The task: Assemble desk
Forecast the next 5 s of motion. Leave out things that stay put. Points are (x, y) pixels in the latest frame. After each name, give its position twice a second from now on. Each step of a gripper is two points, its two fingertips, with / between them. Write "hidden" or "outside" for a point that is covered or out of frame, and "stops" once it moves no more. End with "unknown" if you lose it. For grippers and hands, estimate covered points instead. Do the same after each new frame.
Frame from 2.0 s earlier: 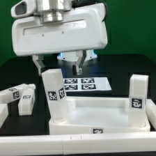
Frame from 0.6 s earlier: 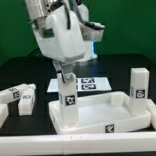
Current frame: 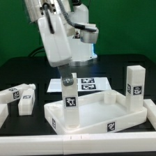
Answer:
white desk leg: (70, 101) (70, 101) (71, 101) (72, 101) (75, 102) (76, 102) (76, 102) (76, 102) (82, 102) (83, 103) (86, 103)
white desk leg: (136, 89) (136, 89) (136, 89) (137, 88) (137, 87) (137, 87) (137, 87) (137, 87) (134, 84) stops
gripper: (67, 80)/(68, 84) (65, 83)/(87, 85) (59, 87)/(91, 84) (66, 86)/(79, 86) (75, 85)/(78, 88) (75, 84)/(81, 89) (69, 85)/(93, 87) (64, 88)/(97, 84) (73, 87)/(87, 86) (76, 86)/(83, 88) (75, 85)/(87, 87)

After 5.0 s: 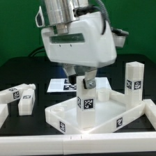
white desk leg: (86, 103) (86, 103) (85, 103) (83, 103) (81, 103) (75, 102) (77, 103) (78, 103) (78, 104) (74, 103) (72, 103)
white desk top: (96, 111) (96, 111) (96, 111) (96, 110) (96, 110) (97, 111) (96, 112) (95, 111) (95, 111) (98, 112) (100, 113)
white desk leg: (134, 85) (134, 85) (134, 85) (134, 84) (134, 83) (136, 88) (135, 87) (134, 86) (134, 86) (137, 87) (139, 89)
gripper: (75, 85)/(87, 87) (69, 85)/(99, 84) (69, 89)/(102, 85) (77, 87)/(91, 86) (75, 86)/(83, 88) (74, 85)/(87, 88) (70, 87)/(101, 86) (58, 95)/(89, 90) (66, 94)/(85, 91) (68, 91)/(81, 92) (68, 91)/(77, 93)

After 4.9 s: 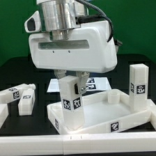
white desk top: (99, 112) (102, 114) (102, 114) (102, 114) (102, 114) (101, 114) (101, 114) (107, 118) stops
white desk leg: (138, 88) (142, 92) (142, 93) (142, 93) (142, 93) (141, 92) (142, 93) (150, 102) stops
gripper: (68, 91)/(78, 93) (75, 91)/(76, 94) (79, 91)/(76, 96) (71, 89)/(87, 96) (57, 89)/(86, 90) (65, 89)/(77, 91) (67, 89)/(71, 92) (68, 88)/(66, 93) (73, 80)/(69, 88) (76, 69)/(76, 78) (77, 70)/(77, 79)

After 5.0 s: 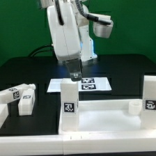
white desk leg: (70, 105) (70, 105) (70, 105) (70, 105) (70, 105) (70, 105) (70, 105) (70, 104) (70, 102) (71, 102) (80, 103)
white desk top: (108, 118) (108, 118) (108, 118) (108, 118) (108, 118) (108, 118) (108, 118) (107, 117) (107, 115) (105, 114) (99, 112)
white desk leg: (151, 103) (151, 103) (151, 103) (151, 103) (151, 103) (151, 103) (151, 102) (150, 102) (148, 99) (146, 97) (139, 90)
gripper: (77, 70)/(77, 79) (80, 71)/(79, 81) (109, 72)/(113, 84) (109, 72)/(114, 84) (111, 76)/(115, 89) (100, 88)/(102, 99) (103, 99)/(105, 112) (105, 103)/(106, 109) (106, 102)/(106, 103) (100, 101)/(101, 102) (85, 101)/(86, 102)

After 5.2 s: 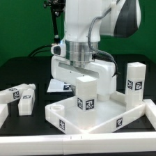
white desk leg: (86, 103) (122, 102) (135, 95) (136, 89) (132, 79) (121, 78) (126, 80) (132, 83) (136, 85) stops
white desk top: (96, 111) (99, 110) (105, 109) (97, 107) (93, 103) (86, 102) (94, 108) (101, 113) (108, 117) stops
white desk leg: (135, 85) (132, 78) (117, 76) (95, 74) (68, 75) (62, 76) (65, 80) (68, 84) (70, 87) stops
gripper: (79, 102)/(81, 102) (75, 102)/(77, 103) (72, 105)/(74, 105) (65, 107)/(67, 106) (79, 107)/(80, 107) (84, 108)/(84, 107) (94, 113)/(93, 112) (104, 121)/(104, 120) (110, 128)/(109, 127) (109, 129)/(108, 126) (112, 132)/(108, 124)

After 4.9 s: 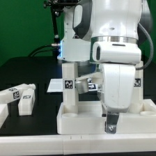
gripper: (110, 132)/(107, 124) (117, 129)/(115, 121) (118, 128)/(117, 120) (110, 120)/(111, 113) (99, 111)/(106, 106) (56, 89)/(78, 87) (45, 89)/(76, 87) (23, 85)/(56, 86) (17, 83)/(49, 83) (25, 82)/(55, 81) (28, 81)/(57, 80)

